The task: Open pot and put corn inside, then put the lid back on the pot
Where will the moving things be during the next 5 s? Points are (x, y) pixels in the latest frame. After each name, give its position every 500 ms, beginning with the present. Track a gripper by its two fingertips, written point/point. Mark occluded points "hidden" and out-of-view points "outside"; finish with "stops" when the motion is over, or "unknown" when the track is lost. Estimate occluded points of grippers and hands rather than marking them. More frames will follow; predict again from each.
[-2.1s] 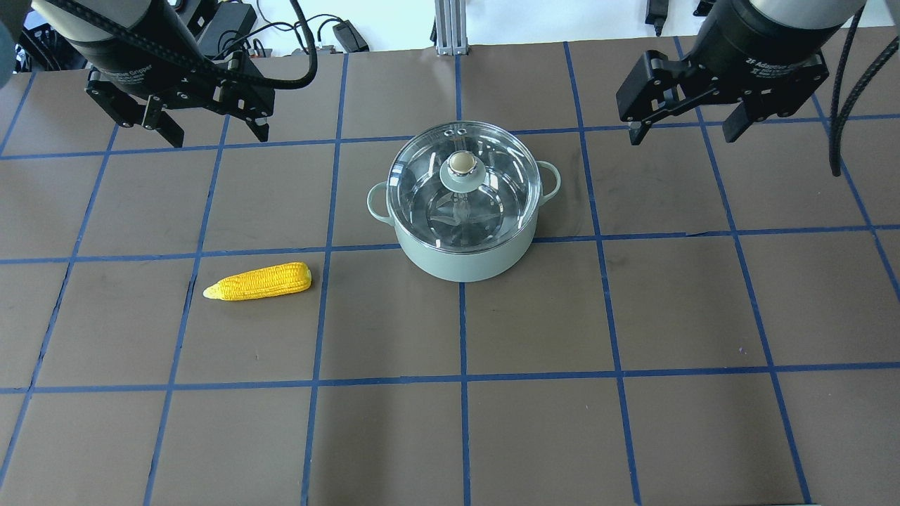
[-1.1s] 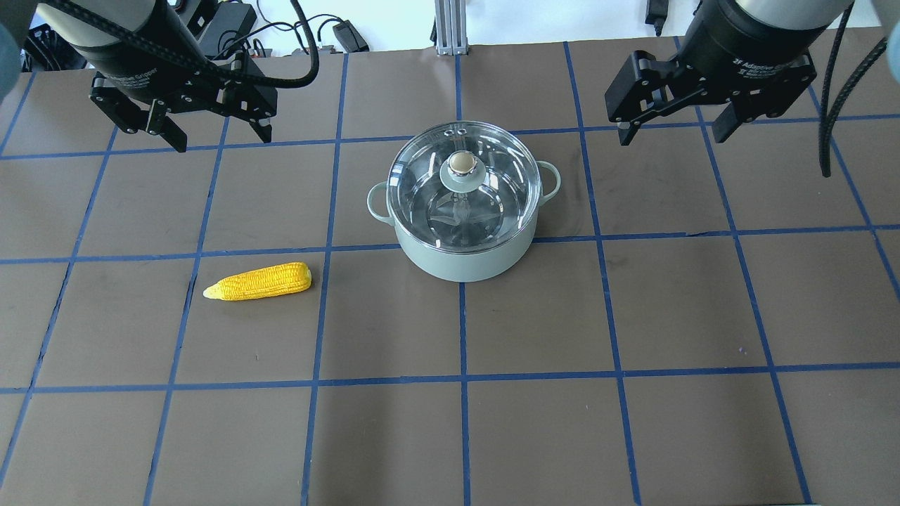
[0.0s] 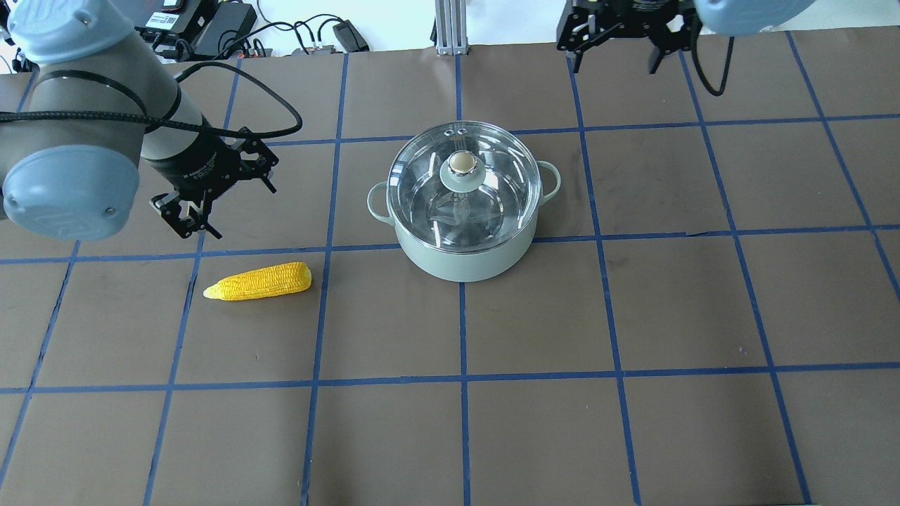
glass pot lid with knob: (464, 186) (464, 186) (464, 186) (464, 186) (464, 186) (464, 186) (464, 186) (464, 185) (463, 184) (480, 176) (529, 166)
robot's left gripper: (220, 231)/(269, 190) (232, 267)/(263, 219) (244, 266)/(264, 220) (246, 269)/(255, 226) (252, 275)/(258, 233) (256, 281)/(261, 241) (260, 291)/(266, 251) (263, 300)/(270, 260) (264, 302)/(272, 264) (267, 300)/(272, 271) (259, 293)/(263, 275)
robot's right gripper: (580, 69)/(650, 71) (468, 103)/(527, 110) (446, 140)/(502, 147) (439, 151)/(492, 158) (442, 157)/(495, 164) (444, 160)/(493, 166) (442, 161)/(488, 166) (445, 162)/(483, 166) (449, 162)/(479, 166) (452, 151)/(482, 154) (526, 137)/(562, 139)

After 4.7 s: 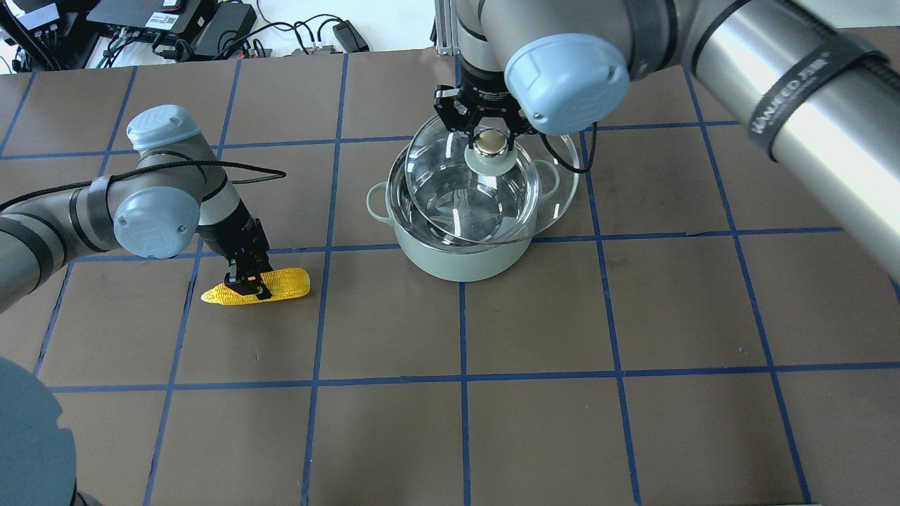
yellow corn cob: (259, 288) (239, 270) (251, 202) (321, 155) (389, 161) (432, 162) (464, 170) (472, 176) (470, 177) (468, 186) (467, 196)
glass pot lid with knob: (492, 170) (565, 162) (637, 170) (670, 179) (681, 179) stops
robot's left gripper: (267, 296)/(271, 277) (242, 274)/(247, 255) (237, 191)/(239, 176) (352, 162)/(353, 145) (415, 175)/(415, 160) (450, 168)/(449, 152) (482, 181)/(480, 166) (480, 183)/(479, 168) (479, 184)/(478, 169) (479, 187)/(477, 167) (479, 192)/(476, 147)
robot's right gripper: (474, 145)/(507, 147) (578, 128)/(616, 127) (636, 145)/(676, 142) (653, 146)/(692, 141) (664, 147)/(704, 141) stops

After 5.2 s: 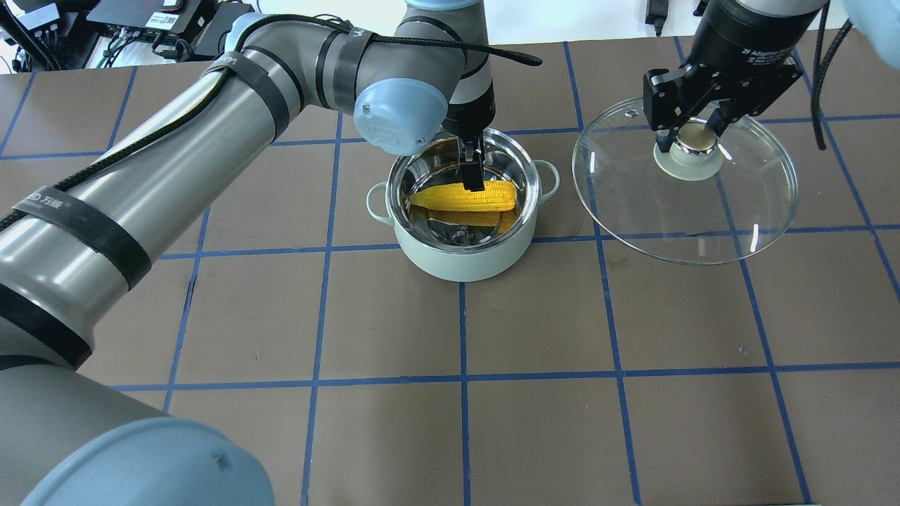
glass pot lid with knob: (685, 180) (665, 174) (660, 165) (626, 152) (539, 156) (464, 162) (465, 174) (465, 177) stops
robot's left gripper: (477, 187)/(475, 141) (425, 161)/(427, 109) (327, 139)/(340, 85) (253, 140)/(283, 83) (226, 137)/(280, 87) (200, 126)/(268, 93) (184, 117)/(258, 98) (186, 112)/(261, 103) (193, 127)/(266, 122) stops
robot's right gripper: (664, 148)/(705, 143) (644, 143)/(685, 137) (639, 132)/(679, 127) (573, 115)/(609, 111) (463, 130)/(494, 128) (449, 138)/(479, 139) (452, 146)/(482, 147) (453, 152)/(483, 154) (452, 153)/(481, 156) stops

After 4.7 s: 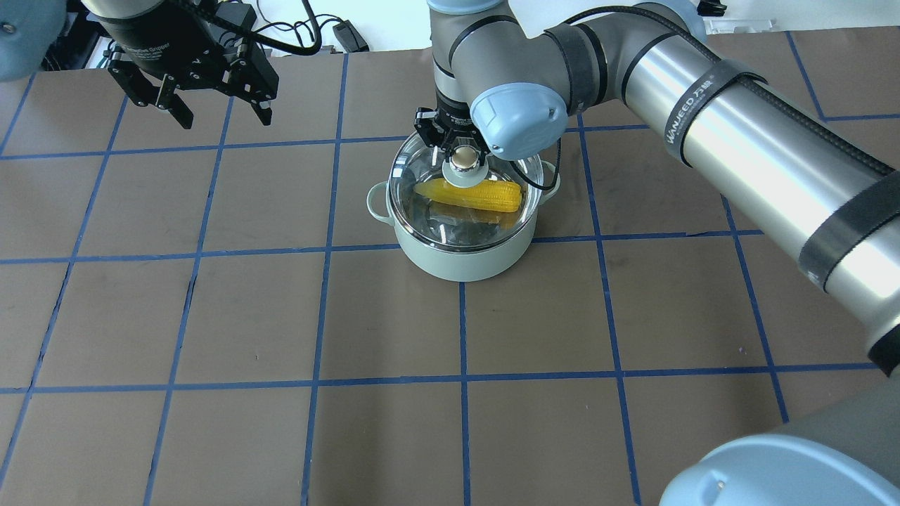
robot's right gripper: (453, 159)/(482, 162) (453, 156)/(482, 160) (450, 156)/(479, 161) (449, 162)/(478, 167) (452, 163)/(481, 168) (451, 159)/(481, 163) (452, 160)/(481, 165) (452, 162)/(481, 166) (452, 164)/(481, 169) (447, 161)/(488, 167) (459, 142)/(519, 144)

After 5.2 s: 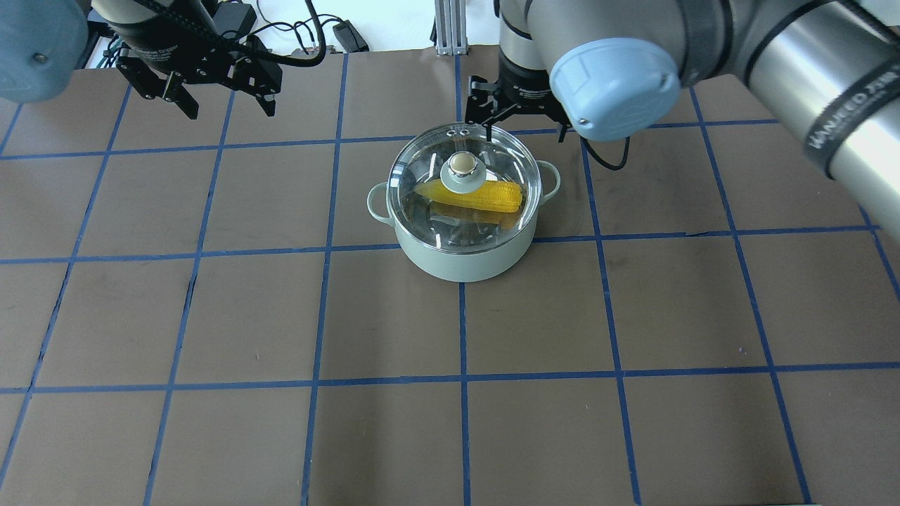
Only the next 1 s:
robot's right gripper: (493, 137)/(558, 139) (603, 165)/(680, 166) (619, 186)/(700, 185)

